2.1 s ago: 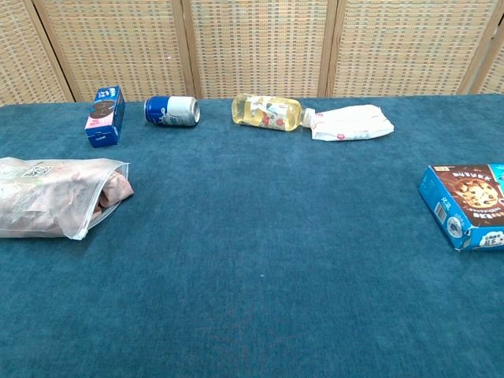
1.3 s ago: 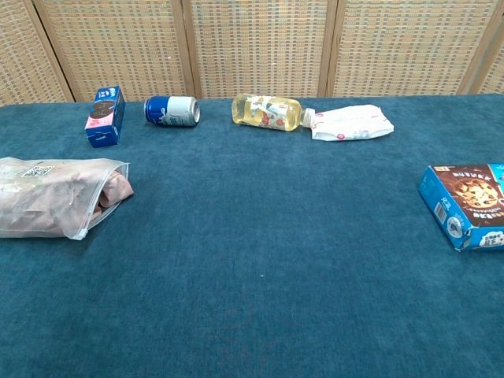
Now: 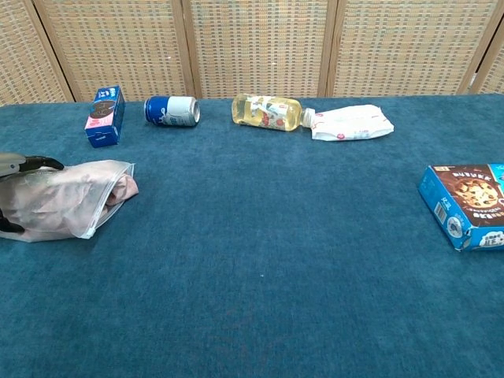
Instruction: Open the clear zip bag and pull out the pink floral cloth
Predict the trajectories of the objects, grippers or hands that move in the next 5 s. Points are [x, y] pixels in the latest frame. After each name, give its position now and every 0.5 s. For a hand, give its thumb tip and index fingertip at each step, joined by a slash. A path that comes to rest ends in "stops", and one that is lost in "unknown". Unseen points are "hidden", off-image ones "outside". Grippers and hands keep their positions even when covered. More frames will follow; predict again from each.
clear zip bag: [54, 200] [55, 193] [89, 117] [158, 96] [200, 77] [233, 72] [258, 67] [256, 60] [252, 49] [255, 45] [258, 43]
pink floral cloth: [61, 198] [65, 190] [101, 108] [169, 83] [210, 64] [244, 58] [268, 53] [265, 47] [261, 36] [264, 32] [266, 31]
left robot hand: [24, 230]/[63, 167] [44, 205]/[72, 170] [87, 138]/[99, 87] [155, 121]/[162, 66] [199, 100]/[200, 43] [228, 92]/[233, 32] [254, 86]/[258, 26] [253, 80]/[254, 19] [251, 69]/[247, 7] [253, 64]/[248, 2] [251, 65]/[252, 1]
right robot hand: outside outside outside outside [462, 2]/[449, 0] [405, 10]/[392, 0] [348, 26]/[337, 0] [330, 18]/[321, 0] [321, 3]/[315, 0] [328, 0]/[319, 0] outside

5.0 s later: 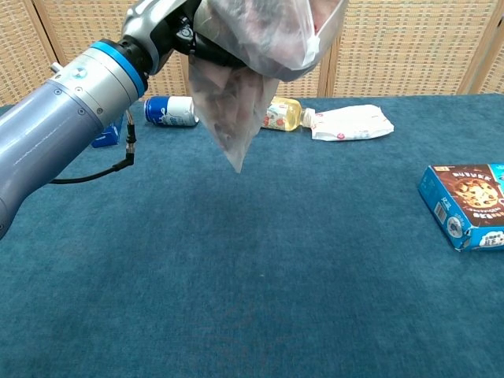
clear zip bag: [258, 43] [254, 39] [256, 36] [255, 33] [255, 35] [257, 31] [260, 30] [264, 39] [273, 53] [283, 69] [274, 87]
pink floral cloth: [266, 31] [263, 27] [264, 23] [263, 22] [263, 23] [263, 19] [266, 18] [269, 26] [277, 39] [287, 54] [276, 68]
left robot hand: [251, 65]/[252, 1] [248, 60]/[249, 0] [250, 55]/[251, 0] [251, 53]/[250, 0] [258, 56]/[252, 0] [255, 58]/[250, 0] [253, 72]/[250, 0] [237, 96]/[244, 9] [199, 119]/[219, 32] [155, 140]/[185, 62] [154, 133]/[190, 82]

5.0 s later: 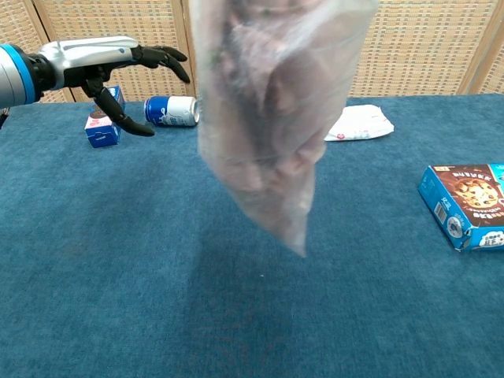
clear zip bag: [274, 87] [252, 98] [242, 100] [237, 102] [237, 96] [237, 95] [244, 97] [247, 102] [228, 111] [182, 120] [110, 142]
pink floral cloth: [276, 68] [254, 80] [245, 81] [240, 84] [239, 78] [240, 78] [246, 80] [255, 84] [259, 84] [276, 68] [357, 103]
left robot hand: [154, 133]/[190, 82] [165, 146]/[197, 94] [173, 159]/[203, 110] [190, 169]/[220, 122] [200, 166]/[227, 128] [202, 162]/[221, 140] [202, 160]/[215, 144] [188, 154]/[196, 140] [147, 142]/[154, 125] [89, 129]/[95, 109] [25, 120]/[26, 103]

